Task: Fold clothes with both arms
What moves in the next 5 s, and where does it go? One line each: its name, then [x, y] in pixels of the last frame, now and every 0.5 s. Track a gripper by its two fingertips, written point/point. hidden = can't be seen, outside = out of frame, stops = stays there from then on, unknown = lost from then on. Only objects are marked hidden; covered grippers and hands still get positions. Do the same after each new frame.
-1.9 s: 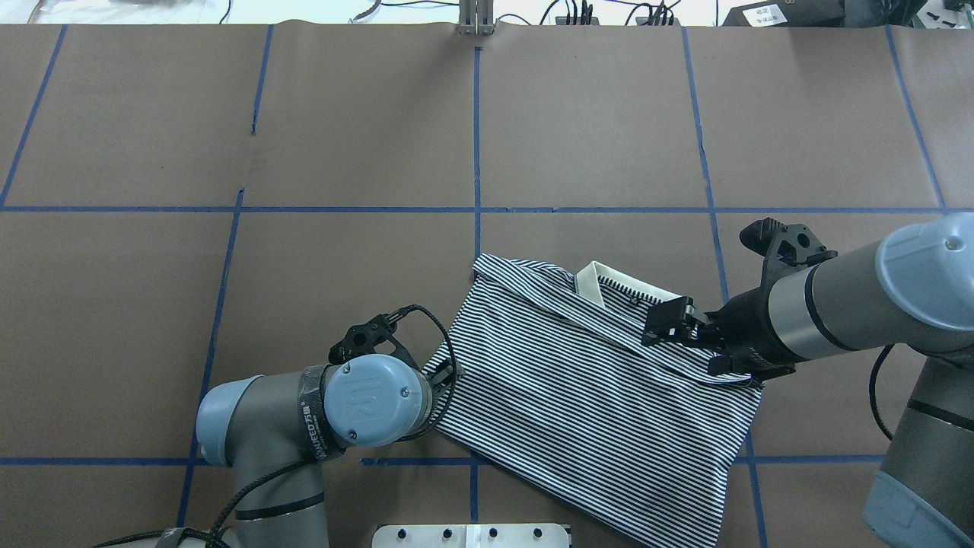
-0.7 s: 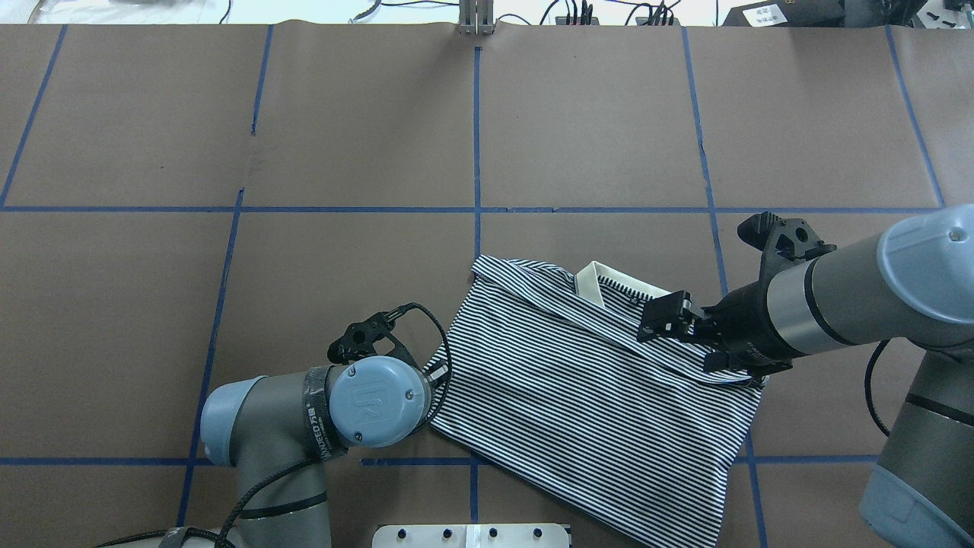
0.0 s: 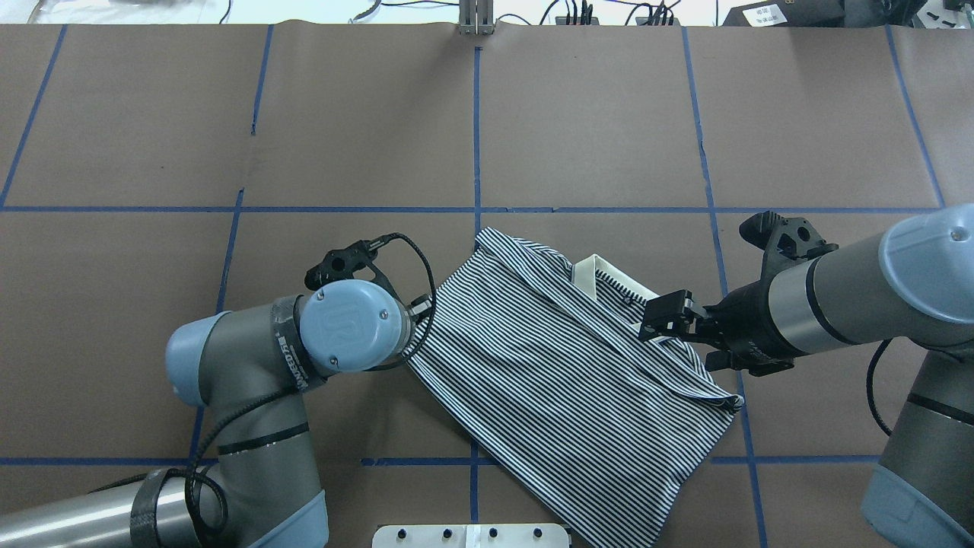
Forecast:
striped shirt with cream collar: [575, 382] [523, 332] [492, 295] [481, 277] stops
robot's left gripper: [397, 330]/[400, 328] [384, 230]/[387, 229] [396, 149]/[398, 148] [404, 129]/[415, 127] [387, 106]/[438, 94] [341, 139]/[401, 125] [314, 189]/[380, 176] [313, 196]/[378, 183] [314, 197]/[380, 185] [319, 203]/[385, 190] [324, 204]/[390, 191]
robot's right gripper: [642, 335]/[703, 362] [644, 334]/[704, 361] [645, 330]/[704, 356] [643, 320]/[702, 346] [627, 309]/[686, 330] [595, 326]/[658, 334] [538, 352]/[598, 348] [537, 366]/[594, 355] [542, 376]/[599, 365] [560, 376]/[618, 364] [600, 365]/[659, 354]

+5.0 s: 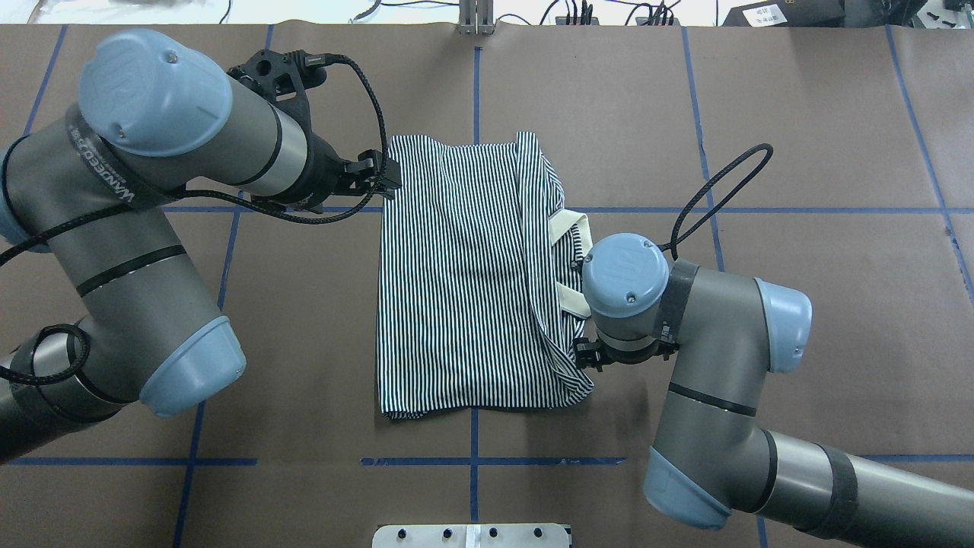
robot's right gripper: [598, 366]/[657, 355] [562, 333]/[621, 317] [534, 349]/[590, 330] [540, 362]/[594, 343] [548, 362]/[601, 342] [564, 358]/[618, 339] [604, 346]/[658, 327] [577, 315]/[632, 295] [541, 321]/[594, 300] [546, 332]/[598, 310] [568, 326]/[620, 305]

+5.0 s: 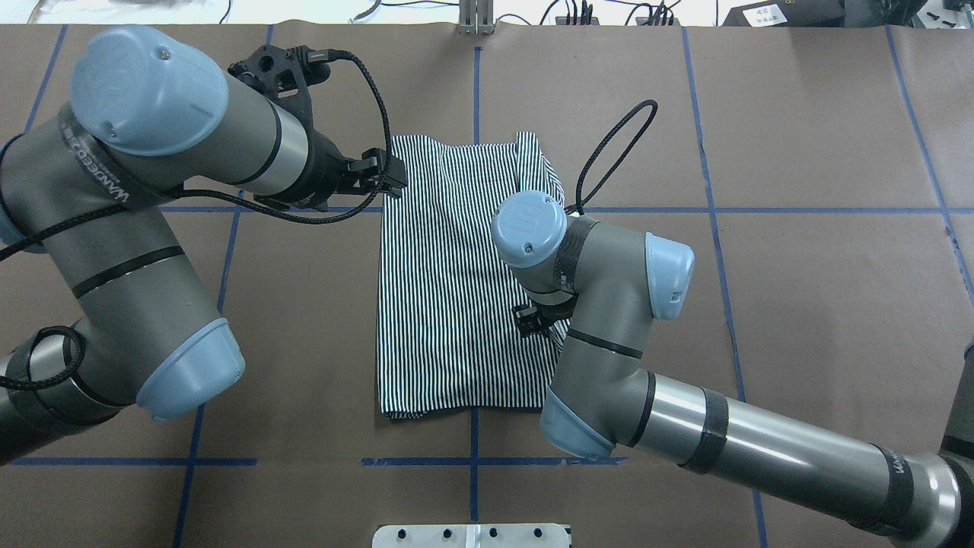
striped shirt with cream collar: [481, 277] [512, 282] stops
robot's left gripper: [330, 201]/[396, 189] [331, 202]/[397, 190] [330, 202]/[397, 190] [327, 200]/[393, 188] [324, 200]/[390, 188] [323, 199]/[389, 186] [324, 198]/[390, 186] [326, 197]/[392, 185] [332, 210]/[398, 196] [389, 312]/[447, 289] [414, 404]/[466, 373]
robot's right gripper: [566, 327]/[618, 305] [628, 299]/[681, 276] [624, 271]/[679, 248] [551, 231]/[602, 210] [538, 224]/[586, 203] [549, 228]/[597, 206] [571, 215]/[617, 191] [638, 159]/[685, 130] [610, 143]/[659, 118] [611, 167]/[666, 150] [620, 195]/[677, 183]

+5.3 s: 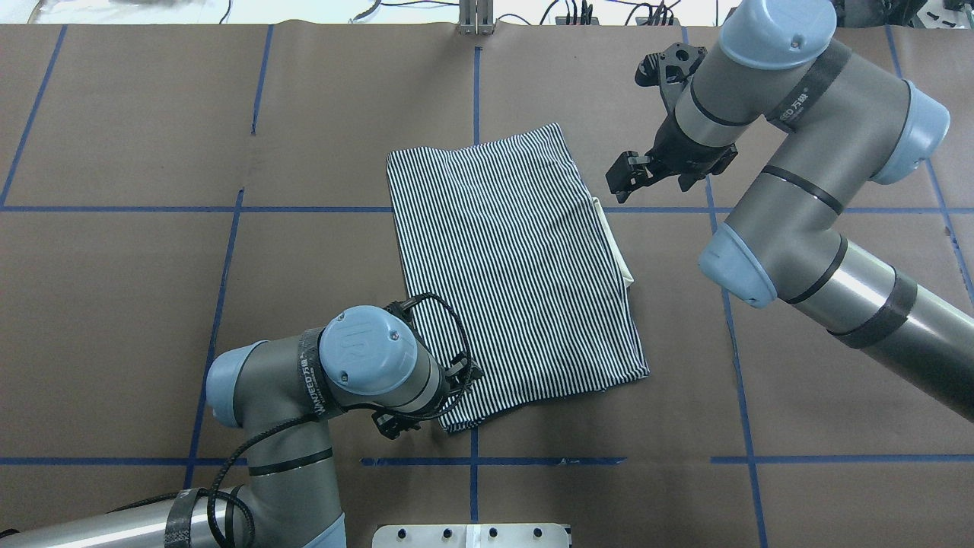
striped shirt with cream collar: [517, 277] [517, 277] [517, 277] [517, 277] [513, 279] [503, 283] [497, 286] stops
robot's left gripper: [419, 419]/[466, 387] [424, 424]/[468, 392] [433, 431]/[471, 402] [455, 416]/[460, 412] [446, 413]/[448, 413] [422, 414]/[423, 413] [409, 415]/[411, 415] [409, 414]/[411, 413] [413, 414]/[415, 414] stops
robot's right gripper: [620, 198]/[677, 187] [621, 199]/[678, 188] [621, 199]/[678, 187] [621, 198]/[679, 187] [622, 201]/[680, 191] [582, 239]/[643, 255] [546, 310]/[603, 341] [524, 369]/[572, 412] [530, 381]/[572, 426] [533, 374]/[575, 418] [529, 366]/[570, 409]

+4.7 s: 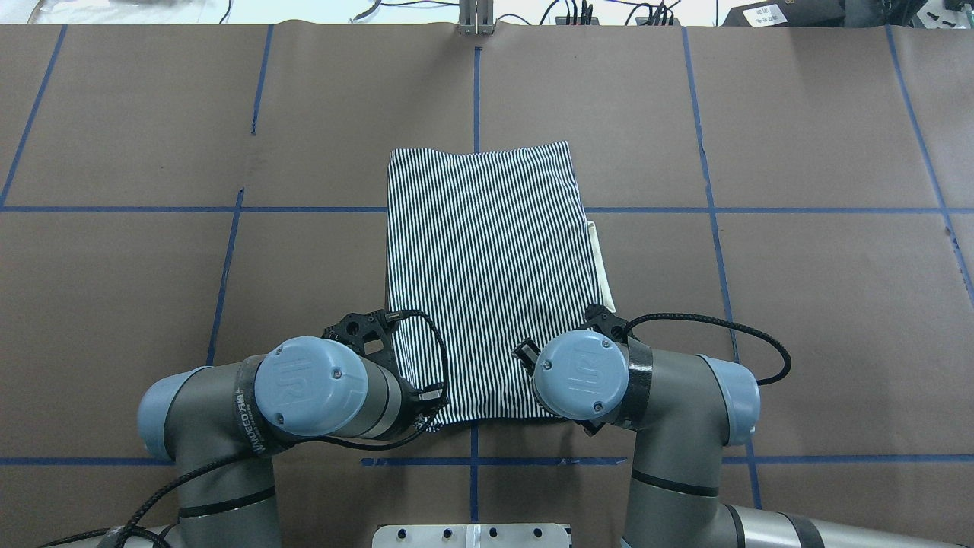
striped shirt with cream collar: [496, 286] [496, 286] [496, 286] [496, 287] [496, 288] [494, 288] [492, 292] [485, 312] [479, 332] [473, 341] [473, 321]
robot's left gripper: [417, 414]/[419, 414] [418, 414]/[420, 413] [419, 414]/[421, 413] [419, 414]/[421, 414] [420, 415]/[422, 415] [423, 415]/[425, 415] [425, 415]/[427, 415] [419, 421]/[421, 420] [397, 474]/[399, 473] [395, 446]/[397, 445] [408, 401]/[410, 401]
robot's right gripper: [532, 368]/[574, 412] [529, 367]/[570, 410] [536, 372]/[577, 415] [540, 376]/[580, 417] [545, 382]/[576, 414] [550, 385]/[568, 404] [554, 387]/[556, 389] [539, 396]/[541, 399] [523, 443]/[526, 446] [522, 420]/[524, 423] [513, 380]/[515, 382]

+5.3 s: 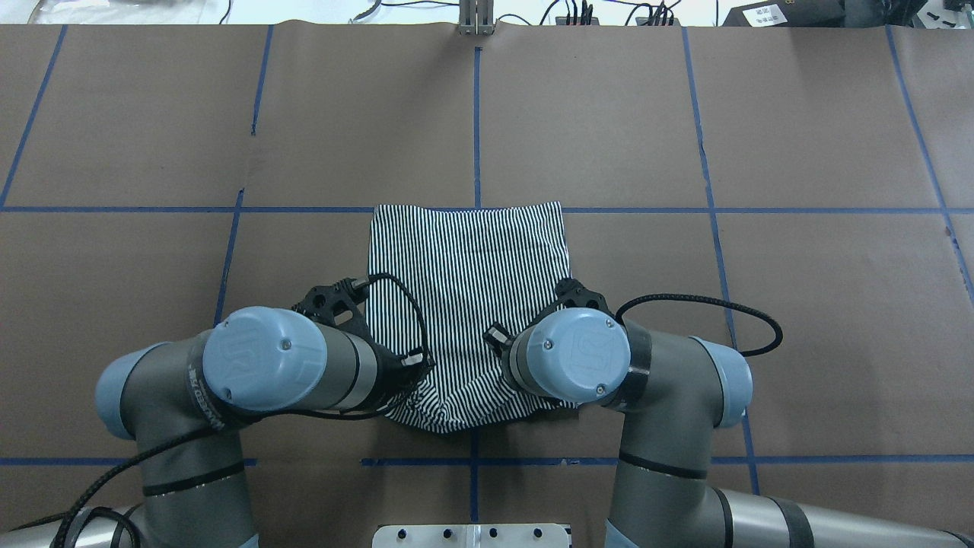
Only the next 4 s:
striped shirt with cream collar: [473, 315] [473, 281] stops
robot's left gripper: [410, 359]/[411, 358] [376, 201]/[386, 194] [334, 160]/[378, 132] [358, 210]/[404, 185] [384, 221]/[402, 212] [383, 222]/[402, 212] [379, 224]/[410, 207] [380, 228]/[411, 212] [385, 230]/[413, 216]
robot's right gripper: [511, 343]/[514, 345] [511, 199]/[519, 206] [523, 124]/[560, 153] [566, 91]/[611, 124] [606, 77]/[651, 111] [613, 73]/[659, 108] [616, 75]/[661, 110] stops

